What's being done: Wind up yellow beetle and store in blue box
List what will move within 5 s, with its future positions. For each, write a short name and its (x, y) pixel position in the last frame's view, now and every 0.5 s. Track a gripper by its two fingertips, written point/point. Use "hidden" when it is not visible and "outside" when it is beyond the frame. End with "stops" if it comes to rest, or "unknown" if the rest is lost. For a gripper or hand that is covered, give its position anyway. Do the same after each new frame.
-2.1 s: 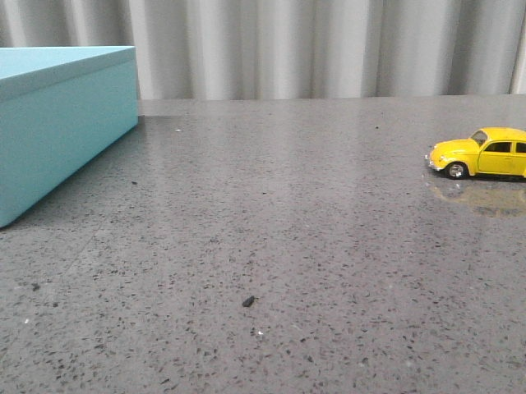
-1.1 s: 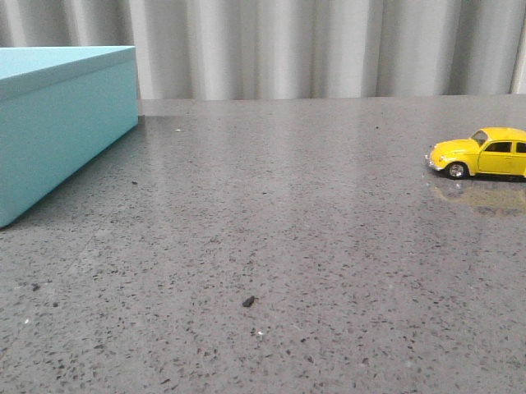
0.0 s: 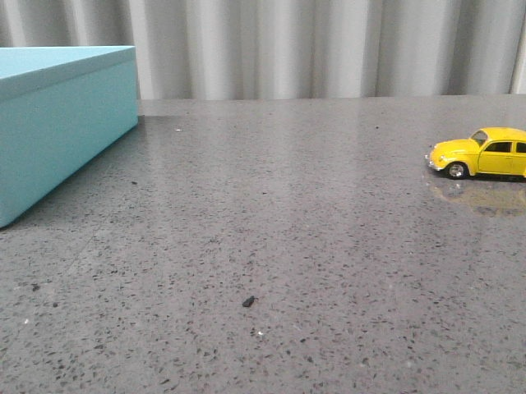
yellow toy beetle car: (488, 154) (488, 154) (488, 154) (488, 154) (488, 154) (488, 154) (488, 154) (488, 154) (488, 154) (487, 154) (507, 155)
robot's right gripper: outside outside outside outside outside outside (524, 83)/(524, 83) (507, 120)/(507, 120) (502, 145)/(502, 145) (500, 150)/(500, 150) outside

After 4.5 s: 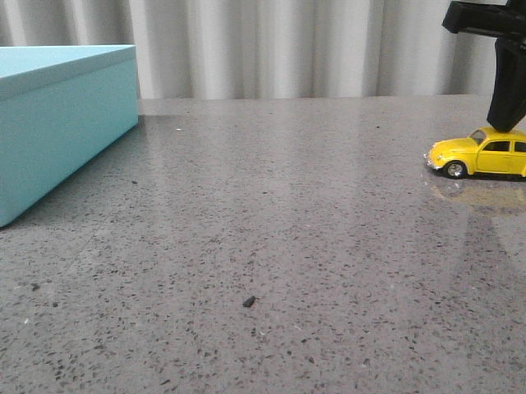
yellow toy beetle car: (487, 154) (507, 155) (516, 160) (520, 161) (513, 158) (469, 154) (394, 152) (319, 150) (303, 149) stops
robot's left gripper: outside outside outside outside outside outside outside outside outside outside (222, 12)/(238, 39)
robot's right gripper: (500, 150)/(500, 150) outside outside outside outside outside outside outside outside outside outside

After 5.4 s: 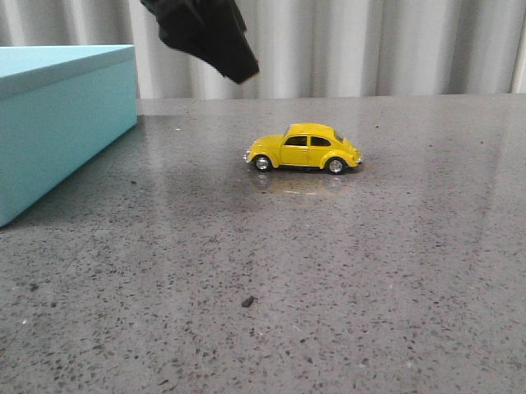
yellow toy beetle car: (303, 149) (303, 149) (303, 149) (303, 149) (305, 149) (310, 148) (317, 98) hidden hidden hidden hidden
robot's left gripper: (257, 72)/(268, 103) (301, 113)/(306, 147) (312, 139)/(317, 173) (315, 165)/(319, 199) (319, 169)/(322, 196) (323, 166)/(326, 188) (328, 115)/(334, 131) (219, 14)/(232, 21) outside outside outside/(12, 149)

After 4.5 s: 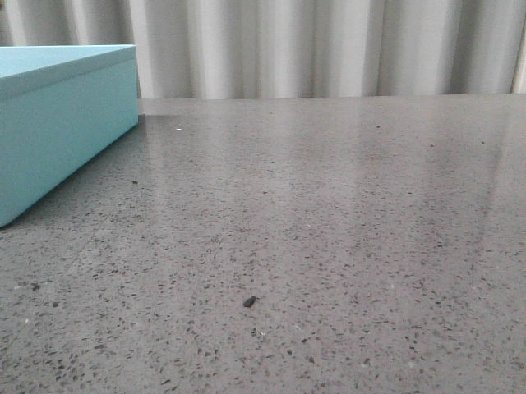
robot's left gripper: outside outside/(12, 149) (4, 154)/(33, 152) (17, 48)/(18, 47) outside outside outside outside outside outside outside

